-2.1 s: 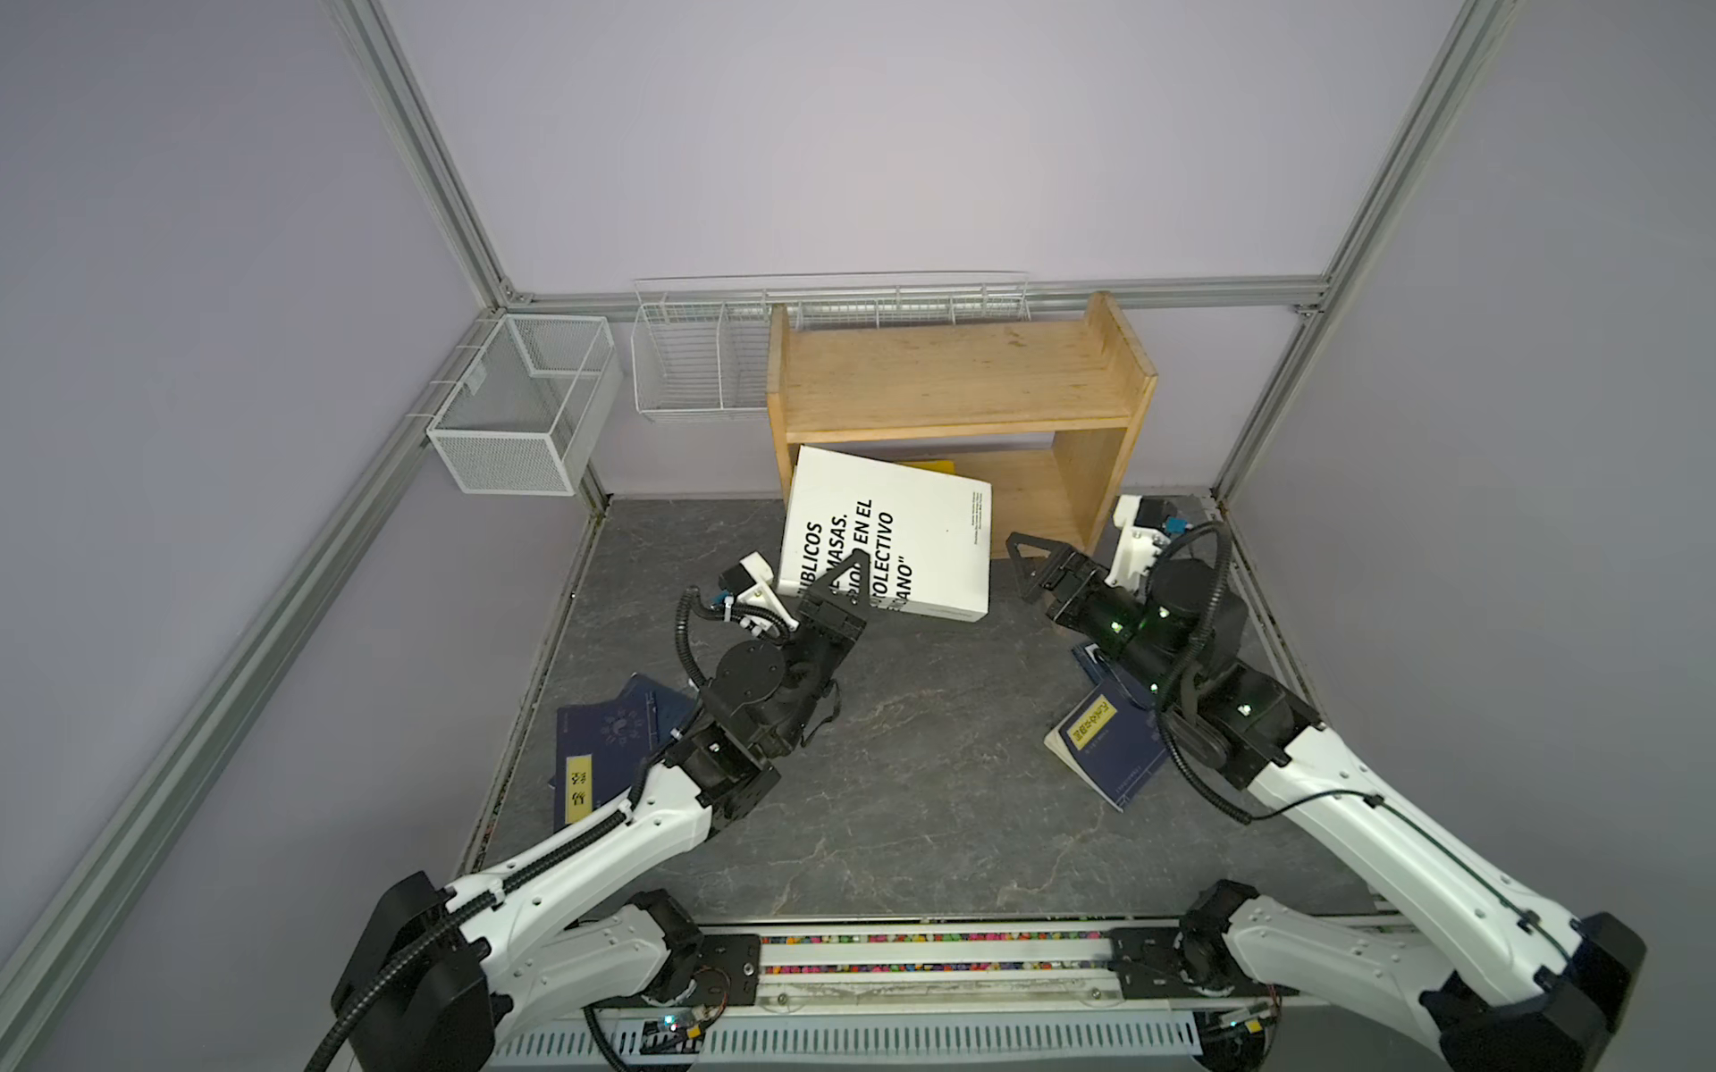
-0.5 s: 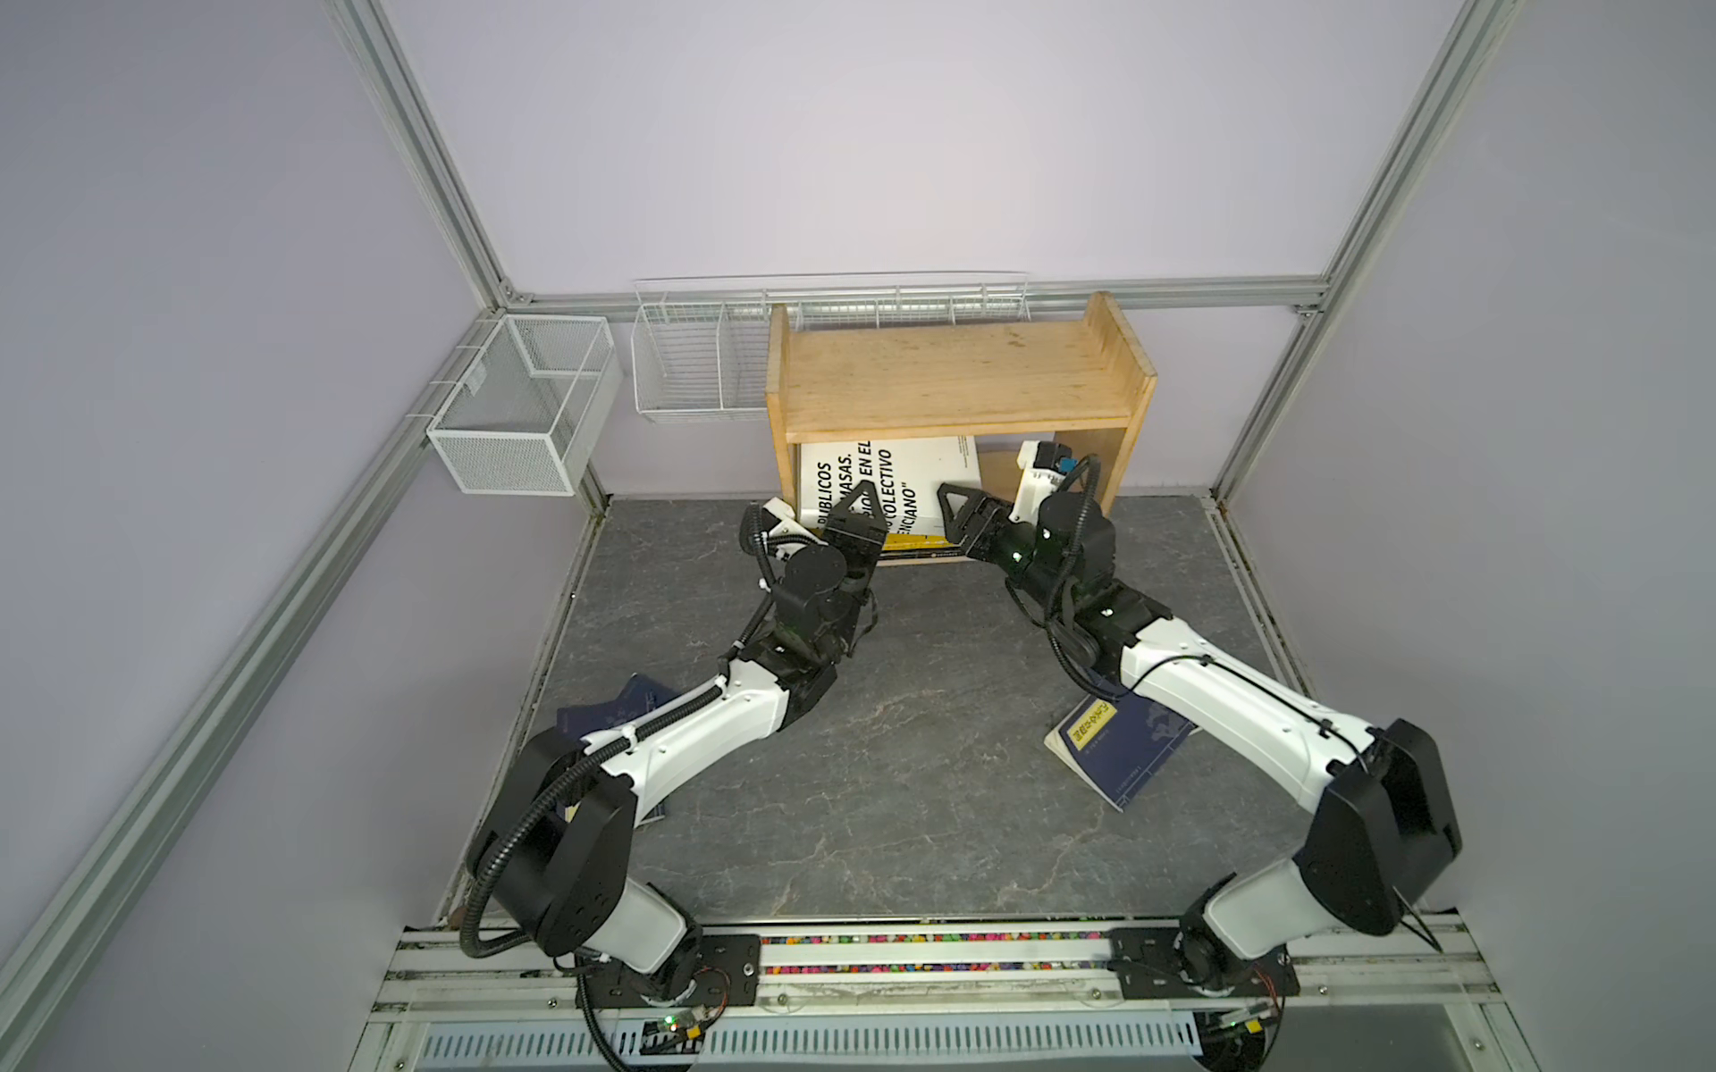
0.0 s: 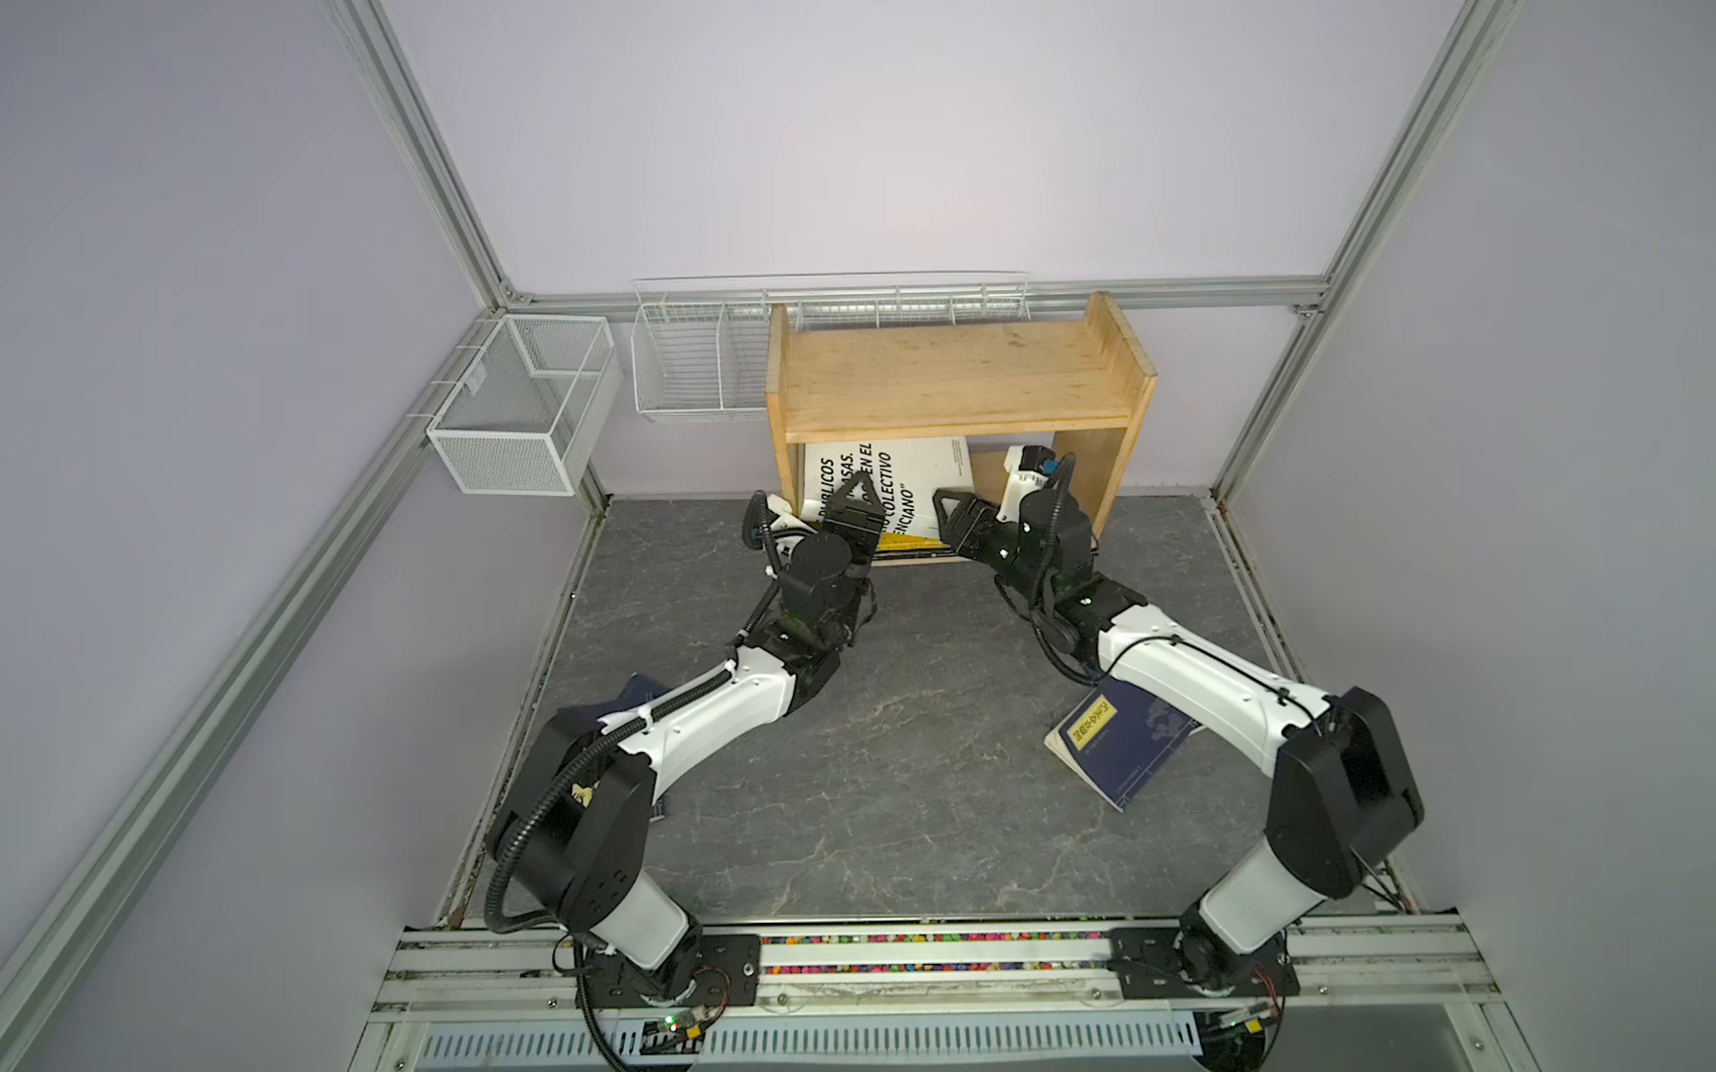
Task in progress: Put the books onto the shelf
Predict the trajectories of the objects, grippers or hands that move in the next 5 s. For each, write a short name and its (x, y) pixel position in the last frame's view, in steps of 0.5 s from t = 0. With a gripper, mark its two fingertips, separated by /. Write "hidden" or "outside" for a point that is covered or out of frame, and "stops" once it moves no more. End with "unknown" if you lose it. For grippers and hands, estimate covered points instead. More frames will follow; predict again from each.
left gripper: (866, 472)/(871, 493) (869, 466)/(877, 488) (804, 519)/(817, 537) (730, 551)/(741, 572) (747, 559)/(760, 579) stops

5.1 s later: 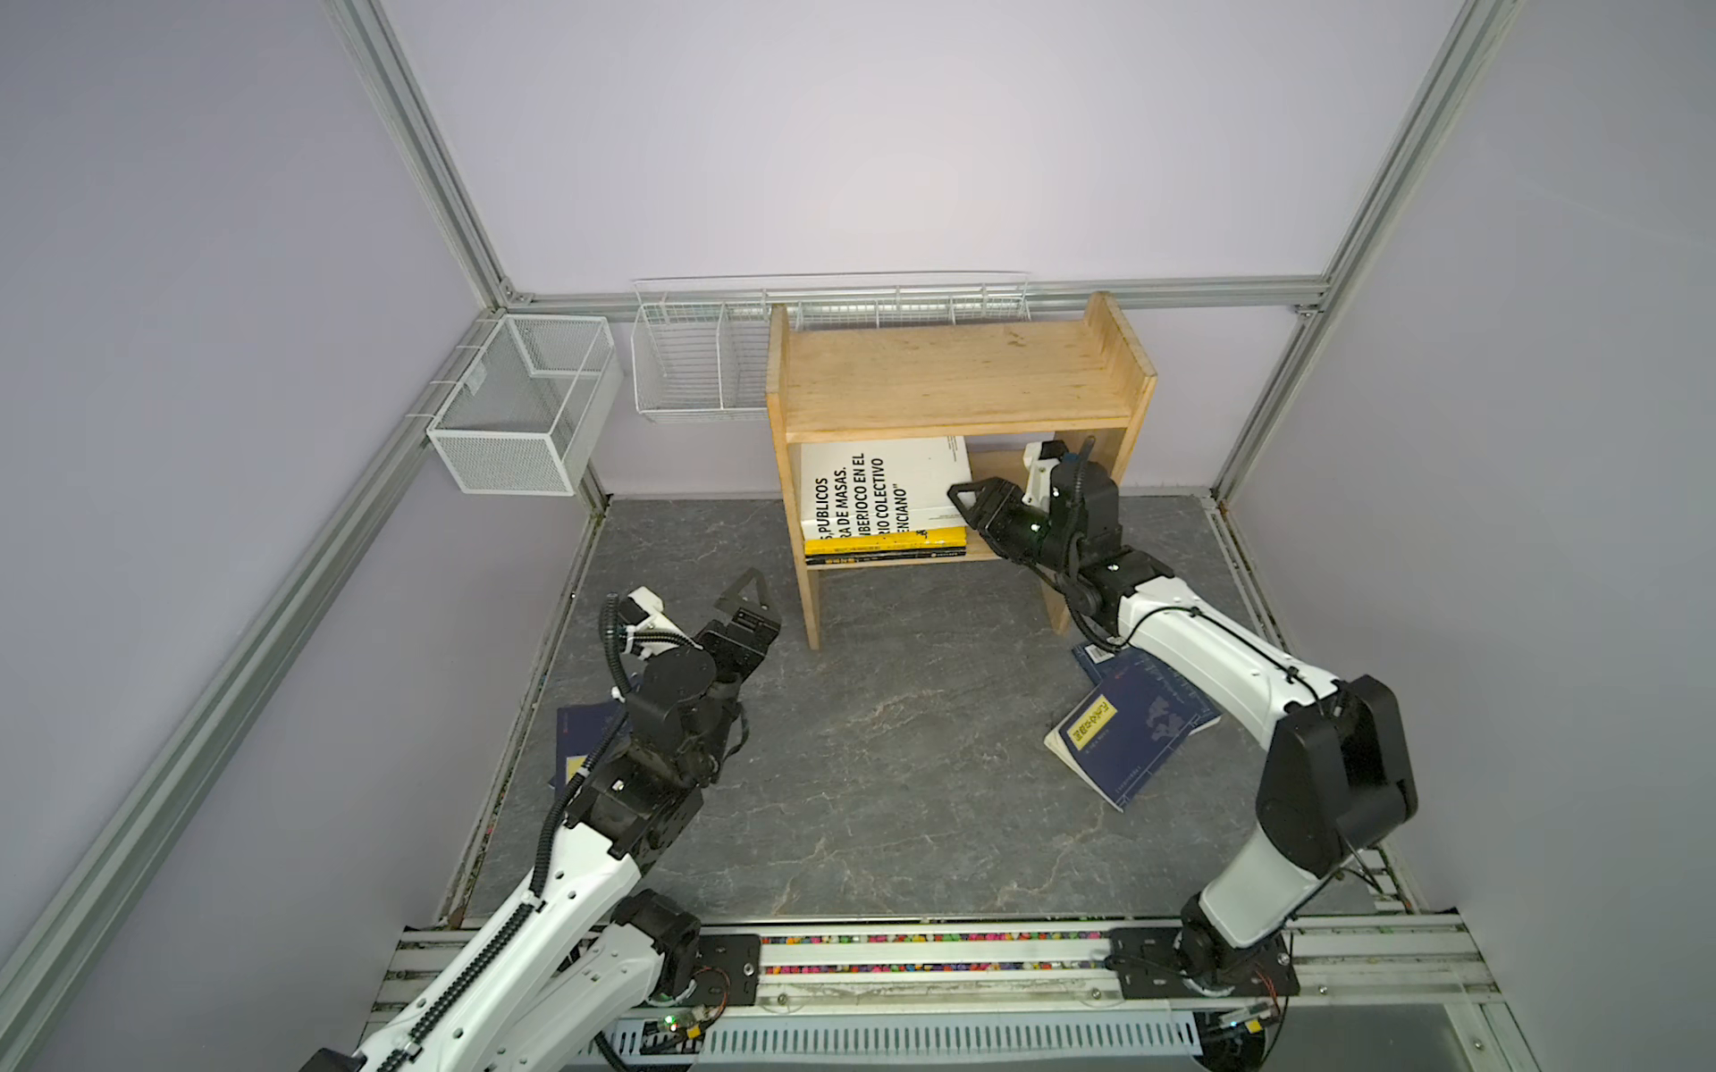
white book with black lettering: (882, 482) (882, 474) (893, 493) (951, 538) (969, 452) (921, 379) (892, 367) (891, 379) (895, 382) (890, 381) (888, 370)
left gripper: (753, 568)/(764, 584) (753, 574)/(764, 590) (740, 574)/(751, 590) (727, 569)/(737, 587) (750, 536)/(762, 555) (750, 492)/(763, 513) (734, 488)/(745, 507) (737, 485)/(748, 503) (818, 456)/(817, 472) (834, 442)/(826, 453) (815, 423)/(810, 437)
right gripper: (949, 488)/(955, 501) (947, 474)/(952, 488) (960, 493)/(965, 507) (1040, 542)/(1046, 556) (1076, 466)/(1081, 482) (1008, 386)/(1015, 400) (969, 358)/(975, 373) (953, 373)/(961, 391) (959, 415)/(969, 429) (952, 421)/(965, 431) (949, 405)/(963, 418)

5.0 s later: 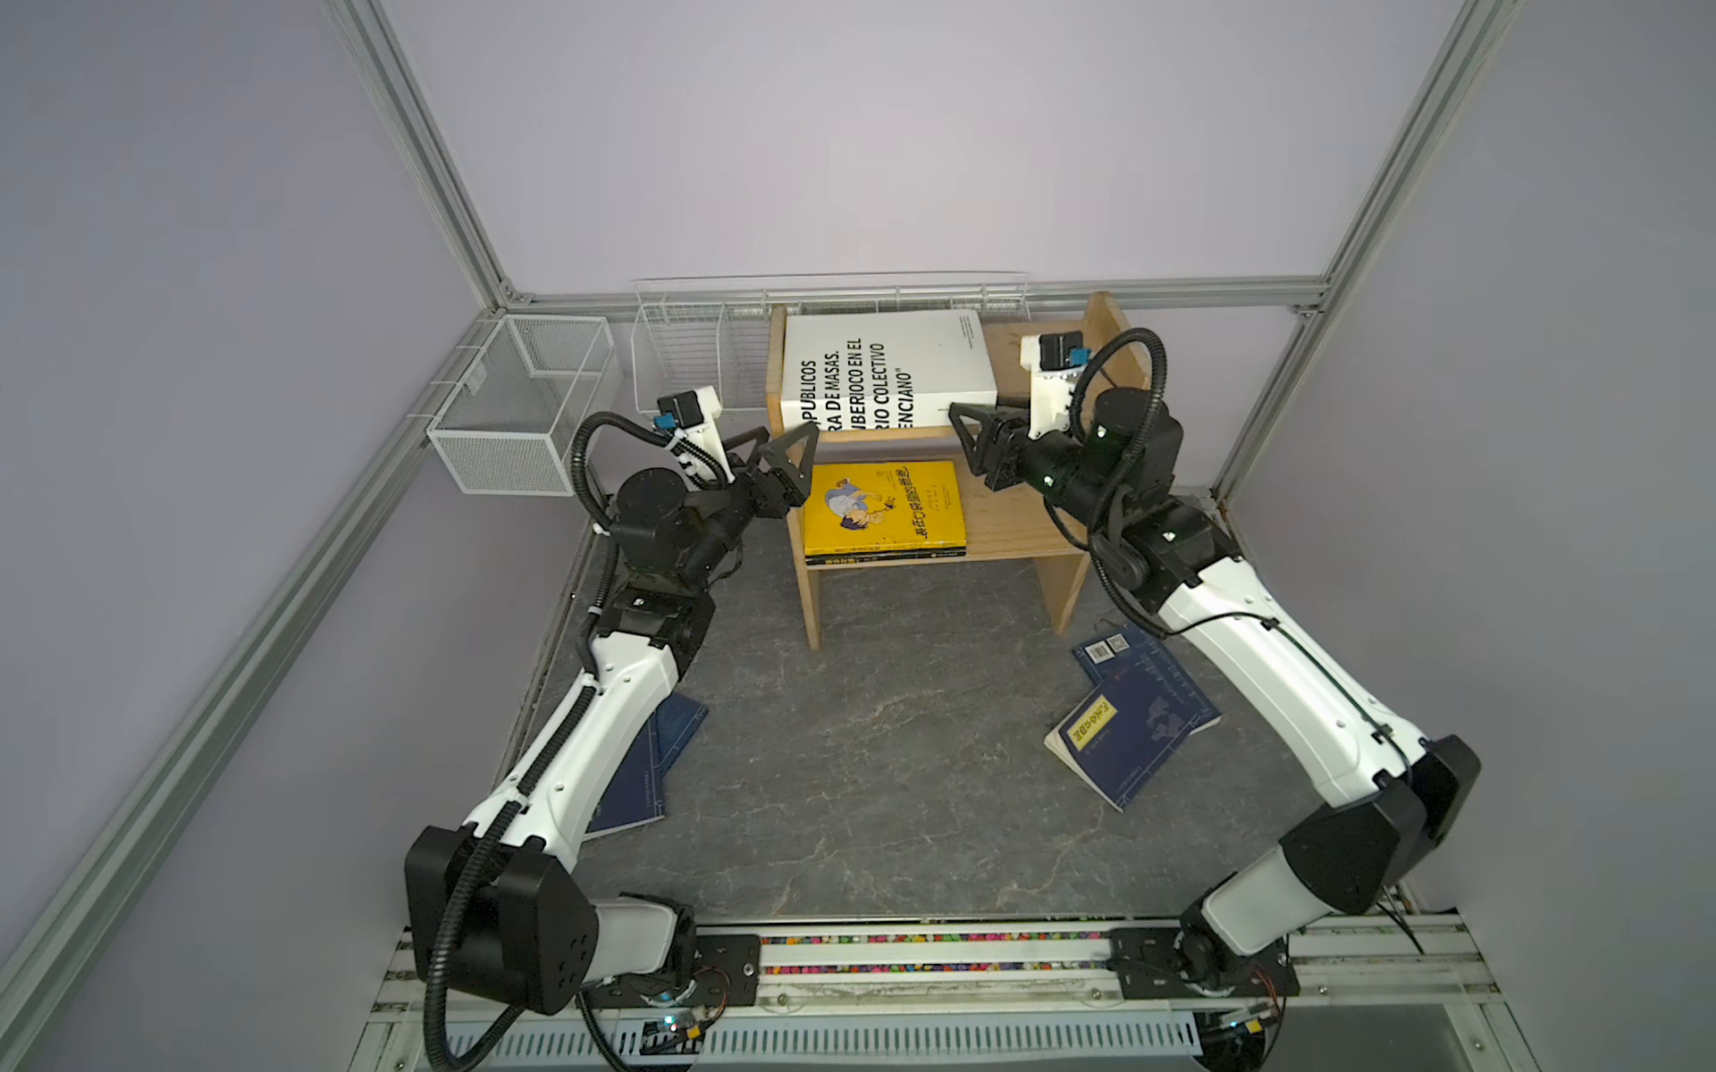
left gripper: (815, 423)/(810, 437) (807, 418)/(802, 431) (796, 428)/(782, 441) (788, 454)/(752, 463) (784, 470)/(736, 478) (789, 472)/(743, 481) (799, 471)/(757, 481) (814, 470)/(774, 480) (831, 472)/(791, 480) stops
right gripper: (949, 405)/(963, 418) (949, 402)/(963, 415) (942, 412)/(974, 415) (945, 436)/(989, 429) (942, 459)/(990, 444) (942, 471)/(984, 453) (956, 468)/(996, 447) (968, 466)/(1008, 442) (981, 466)/(1022, 442) stops

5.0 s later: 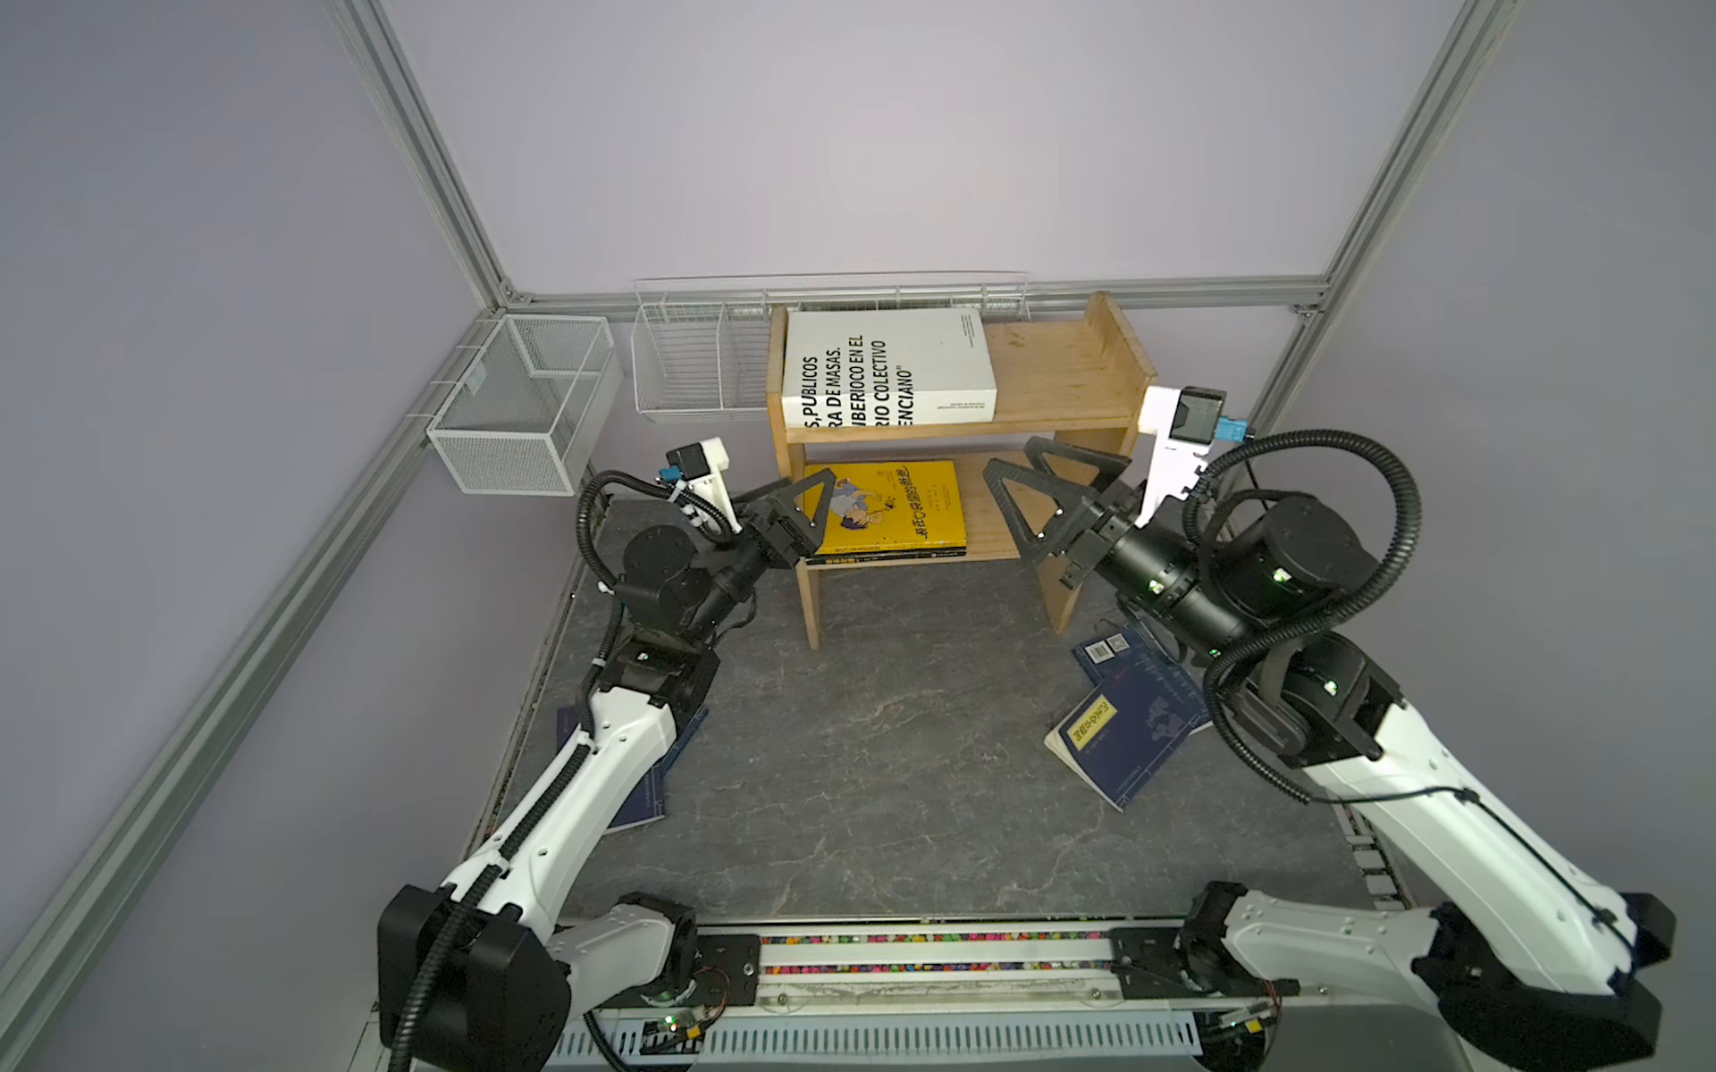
blue book with yellow label: (1118, 737) (1118, 737) (1118, 737) (1118, 737) (1118, 737) (1118, 737) (1116, 733) (1113, 730) (1118, 712) (1125, 700) (1107, 665)
left gripper: (834, 472)/(794, 480) (837, 472)/(794, 480) (837, 472)/(794, 480) (910, 538)/(878, 549) (983, 604)/(962, 617) (1056, 670)/(1046, 686) (1069, 686)/(1059, 703) (1081, 702)/(1073, 720) (1081, 702)/(1073, 721) (1066, 704)/(1058, 719) (1030, 689)/(1020, 708)
right gripper: (987, 464)/(1030, 442) (989, 464)/(1032, 445) (989, 461)/(1032, 445) (1037, 534)/(1069, 531) (1084, 607)/(1106, 616) (1132, 681)/(1142, 702) (1130, 706)/(1134, 728) (1129, 732)/(1125, 753) (1139, 725)/(1133, 746) (1140, 722)/(1134, 742) (1111, 694)/(1109, 712)

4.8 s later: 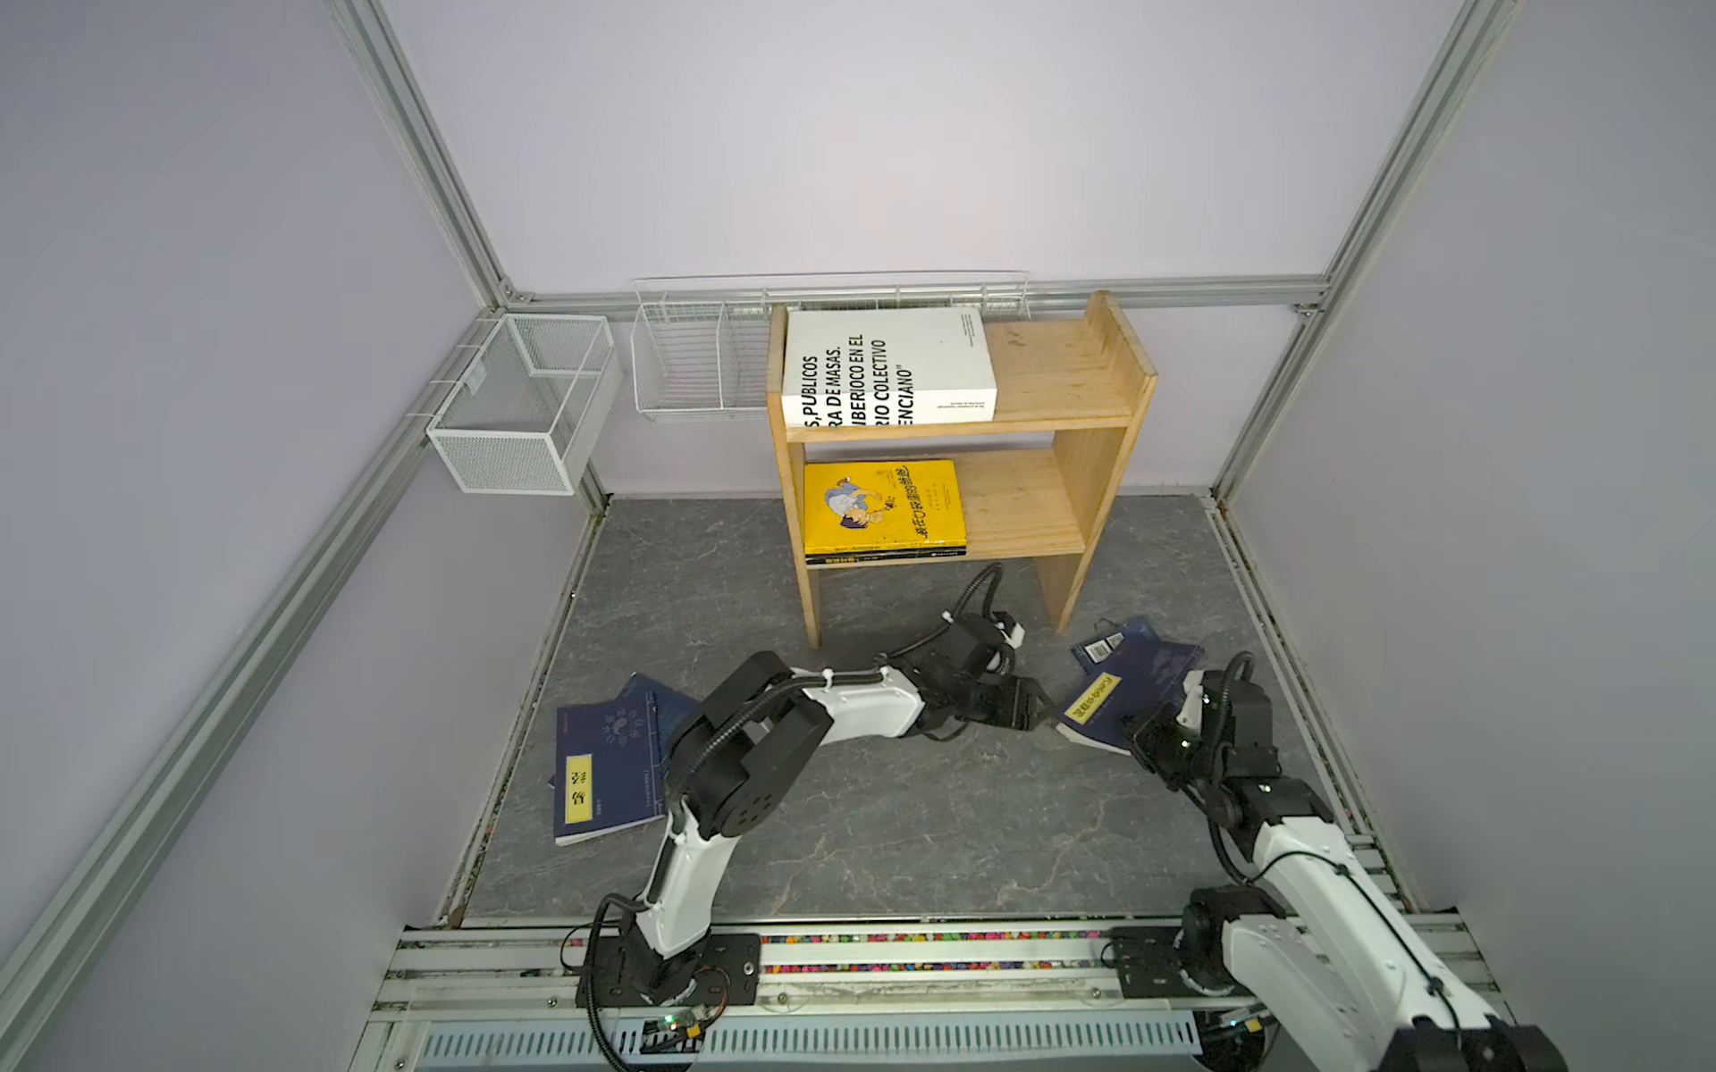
blue book with yellow label: (1129, 694) (1073, 622) (1007, 564) (968, 533) (949, 527) (942, 529) (909, 549) (922, 613) (932, 619) (940, 604) (948, 590)
left gripper: (1056, 705)/(1048, 718) (989, 666)/(978, 691) (940, 634)/(932, 663) (922, 602)/(924, 626) (911, 576)/(921, 594) (900, 566)/(914, 582) (872, 574)/(877, 588) (877, 626)/(875, 637) (873, 626)/(870, 638) (858, 606)/(853, 619) (842, 586)/(837, 601)
right gripper: (1140, 721)/(1134, 740) (1069, 654)/(1071, 671) (993, 599)/(999, 615) (952, 565)/(957, 581) (932, 560)/(937, 576) (920, 559)/(926, 576) (982, 551)/(985, 565) (1000, 597)/(1004, 608) (996, 618)/(1002, 628) stops

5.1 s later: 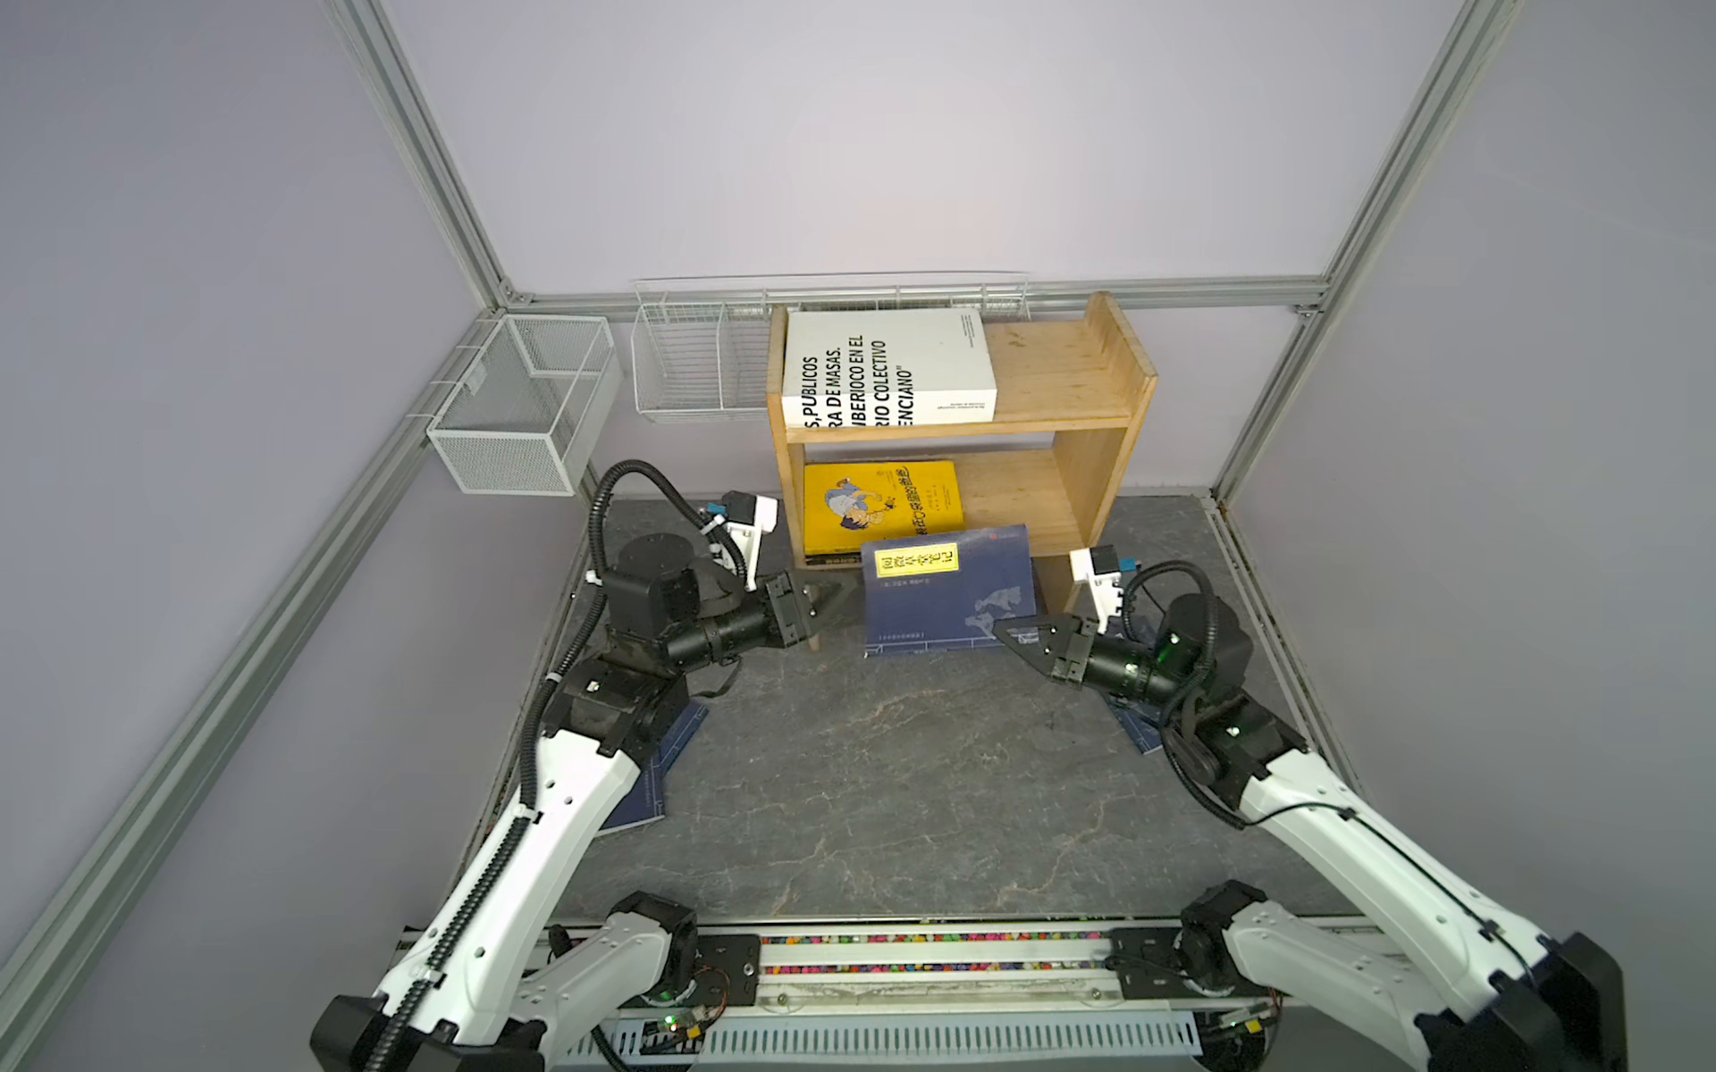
blue book with yellow label: (949, 587) (913, 511) (892, 493) (875, 489) stops
left gripper: (839, 582)/(834, 598) (788, 555)/(785, 573) (789, 548)/(788, 568) (804, 547)/(804, 568) (812, 532)/(814, 554) (818, 515)/(823, 536) (831, 516)/(839, 538) (831, 520)/(839, 541) (830, 519)/(838, 541) (851, 534)/(855, 558) (923, 620)/(919, 639)
right gripper: (992, 622)/(998, 632) (954, 544)/(959, 554) (932, 518)/(936, 530) (913, 506)/(916, 519) (909, 505)/(912, 518) (909, 507)/(912, 520) (908, 507)/(912, 520) (913, 505)/(917, 521) (941, 502)/(944, 526) (972, 525)/(976, 538) (1073, 577)/(1082, 577)

